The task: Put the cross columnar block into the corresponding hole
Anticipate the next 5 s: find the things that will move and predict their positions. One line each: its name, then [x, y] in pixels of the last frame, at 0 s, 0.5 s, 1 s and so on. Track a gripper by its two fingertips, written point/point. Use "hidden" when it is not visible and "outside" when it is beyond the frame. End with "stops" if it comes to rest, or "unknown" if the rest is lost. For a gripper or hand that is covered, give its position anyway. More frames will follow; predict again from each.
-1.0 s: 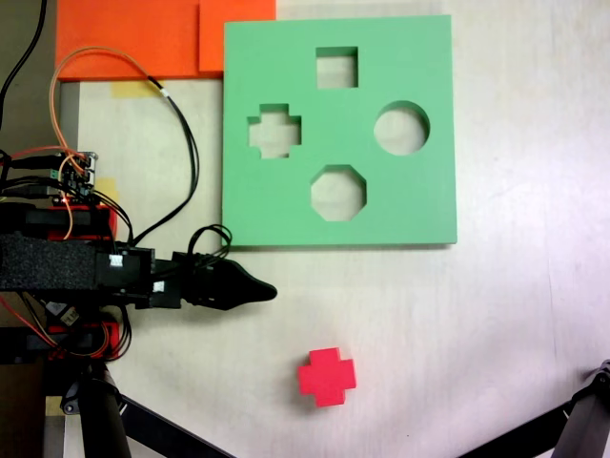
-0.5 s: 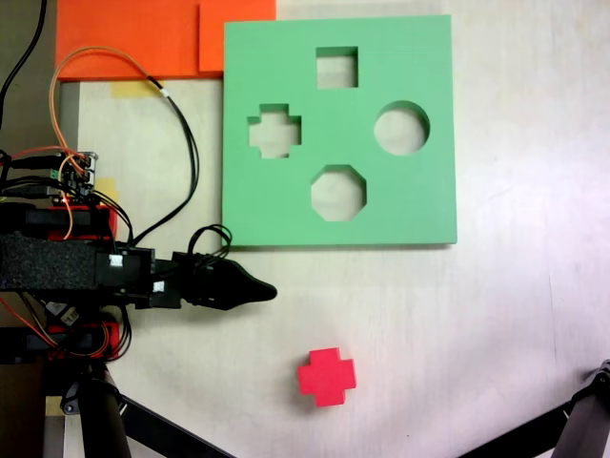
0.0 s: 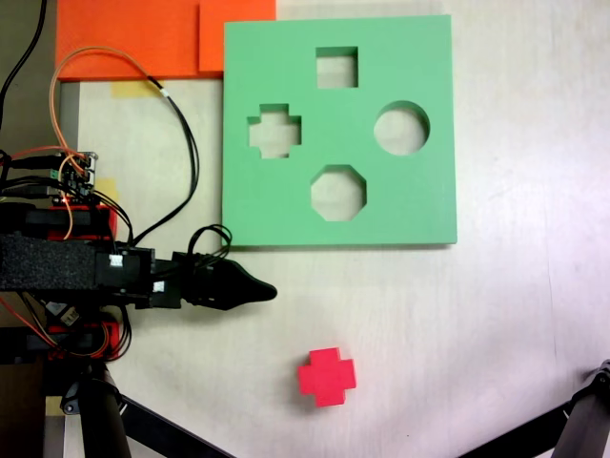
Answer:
red cross-shaped block: [327, 377] [327, 377] [327, 377] [327, 377] [327, 377] hidden [326, 256] [312, 220] [288, 160] [269, 112] [269, 116]
gripper: [278, 285]/[252, 278] [262, 341]/[249, 304] [305, 355]/[288, 310] [345, 403]/[316, 322] [345, 414]/[317, 336] [333, 396]/[314, 342] [336, 344]/[319, 291] [303, 193]/[276, 146] [288, 133]/[258, 89] [286, 132]/[256, 90] [281, 139]/[252, 97]

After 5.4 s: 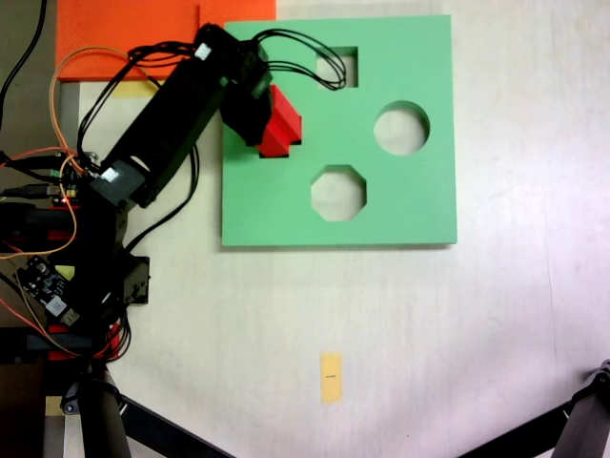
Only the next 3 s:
gripper: [283, 144]/[255, 103] [293, 158]/[268, 116] [310, 182]/[267, 116] [320, 179]/[264, 139] [343, 272]/[311, 256] [279, 278]/[255, 272] [278, 277]/[253, 271]

